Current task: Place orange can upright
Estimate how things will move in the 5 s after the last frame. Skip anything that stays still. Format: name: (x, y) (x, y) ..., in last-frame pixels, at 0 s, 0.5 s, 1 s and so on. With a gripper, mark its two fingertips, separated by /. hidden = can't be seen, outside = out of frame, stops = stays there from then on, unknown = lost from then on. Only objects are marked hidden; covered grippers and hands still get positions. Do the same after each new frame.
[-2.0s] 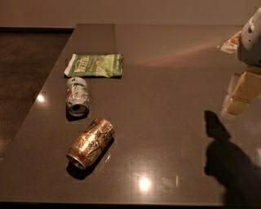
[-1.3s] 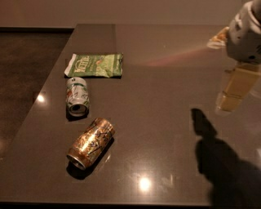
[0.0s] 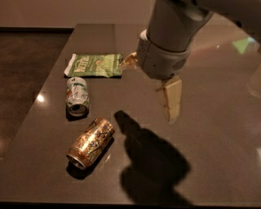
orange can: (91, 144) (91, 144) (91, 144) (91, 144) (91, 144) (91, 144) (91, 144) (96, 146) (97, 144) (98, 134) (99, 121)
robot gripper: (120, 67)/(172, 122) (105, 91)/(167, 138) (93, 113)/(161, 156) (77, 126)/(149, 170) (67, 132)/(139, 177) (61, 135)/(131, 177) (56, 135)/(126, 174) (73, 145)/(111, 169) (77, 146)/(104, 165) (77, 135)/(102, 156) (76, 118)/(98, 141)

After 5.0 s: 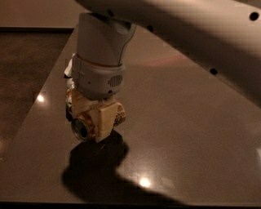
orange can: (99, 121) (105, 113) (113, 108) (115, 107) (115, 109) (116, 110) (118, 111) (119, 112) stops
robot gripper: (76, 118)/(98, 141) (85, 104)/(102, 128) (93, 94)/(104, 120) (100, 90)/(106, 118) (104, 90)/(106, 118) (108, 89)/(108, 118) (111, 90)/(110, 117) (113, 91)/(111, 117) (114, 92)/(111, 118) stops

